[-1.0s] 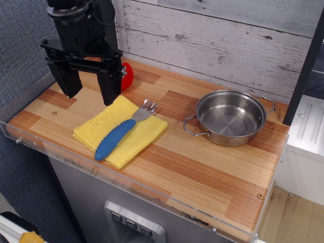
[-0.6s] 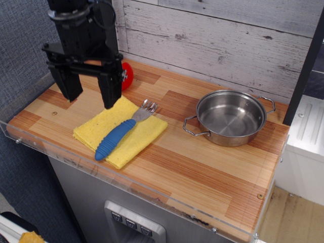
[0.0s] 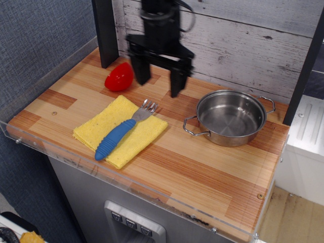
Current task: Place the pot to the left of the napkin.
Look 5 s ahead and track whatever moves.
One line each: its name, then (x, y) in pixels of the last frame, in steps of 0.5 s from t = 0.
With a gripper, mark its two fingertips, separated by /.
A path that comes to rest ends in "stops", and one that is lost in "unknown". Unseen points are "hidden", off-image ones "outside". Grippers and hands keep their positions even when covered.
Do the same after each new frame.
steel pot: (231, 118) (231, 118) (231, 118) (229, 108) (217, 73) (115, 78) (39, 90) (51, 95) (63, 101) (64, 105) (64, 107)
black robot gripper: (143, 84)/(175, 97) (172, 93)/(201, 106) (190, 108)/(211, 118) (196, 107)/(203, 110) (186, 81)/(192, 84) (85, 85)/(92, 88) (11, 96)/(19, 99) (23, 99)/(30, 102) (34, 101)/(42, 105) (35, 100)/(46, 104) (34, 68)/(68, 73)

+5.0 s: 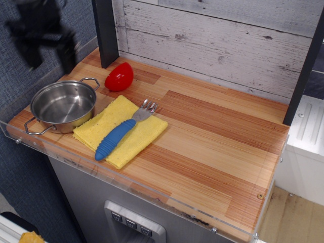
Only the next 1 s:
black robot gripper: (34, 68)/(68, 73) (82, 63)/(116, 71) (129, 58)/(165, 69)

